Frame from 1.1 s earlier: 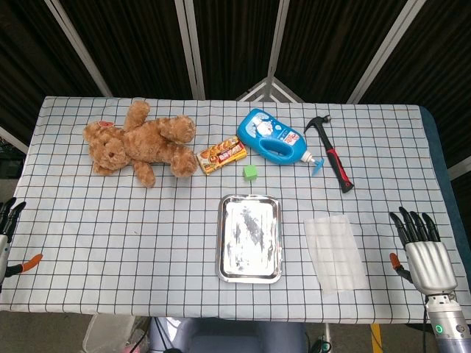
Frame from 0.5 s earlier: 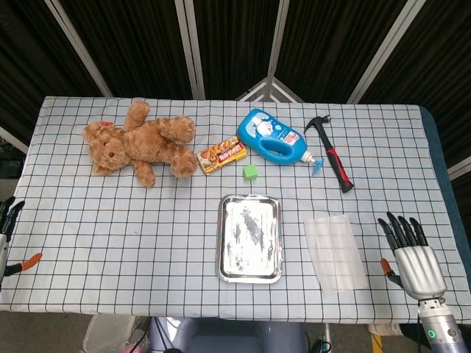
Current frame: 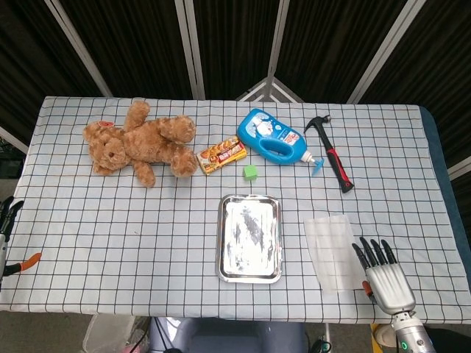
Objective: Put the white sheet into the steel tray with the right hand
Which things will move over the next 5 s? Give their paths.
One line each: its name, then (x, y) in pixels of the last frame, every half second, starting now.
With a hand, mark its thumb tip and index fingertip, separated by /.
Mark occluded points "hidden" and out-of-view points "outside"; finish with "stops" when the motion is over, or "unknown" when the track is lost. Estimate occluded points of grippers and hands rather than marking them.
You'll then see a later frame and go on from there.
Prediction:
white sheet: (336, 254) (336, 254) (336, 254) (334, 253) (338, 251) (341, 249) (309, 246) (267, 257) (267, 252) (254, 254) (249, 251)
left robot hand: (41, 253)/(24, 201) (41, 253)/(24, 201) (41, 254)/(24, 201) (41, 253)/(24, 201) (41, 253)/(24, 200) (41, 253)/(24, 200) (41, 253)/(24, 200) (41, 253)/(24, 200) (42, 253)/(24, 200) (37, 251)/(15, 198) (30, 248)/(7, 196)
right robot hand: (364, 282)/(352, 244) (369, 290)/(358, 253) (365, 290)/(353, 253) (359, 289)/(348, 250) (350, 284)/(344, 261) (338, 276)/(339, 273) (311, 265)/(312, 261) (276, 275)/(275, 269) (282, 279)/(281, 274) (270, 282)/(269, 277) (266, 278)/(265, 274)

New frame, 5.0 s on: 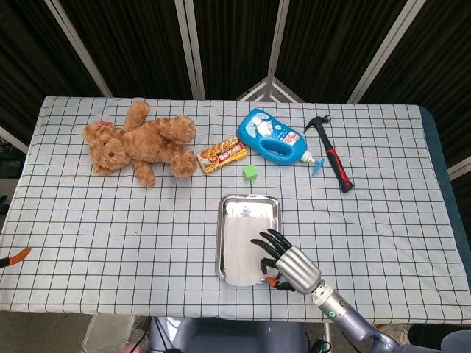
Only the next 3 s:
white sheet: (249, 251) (251, 246) (253, 243) (253, 241) stops
right robot hand: (266, 278)/(265, 274) (268, 276)/(268, 271) (270, 272)/(270, 268) (269, 271)/(268, 267) (270, 269)/(259, 247) (279, 261)/(264, 228) (312, 252)/(300, 218)

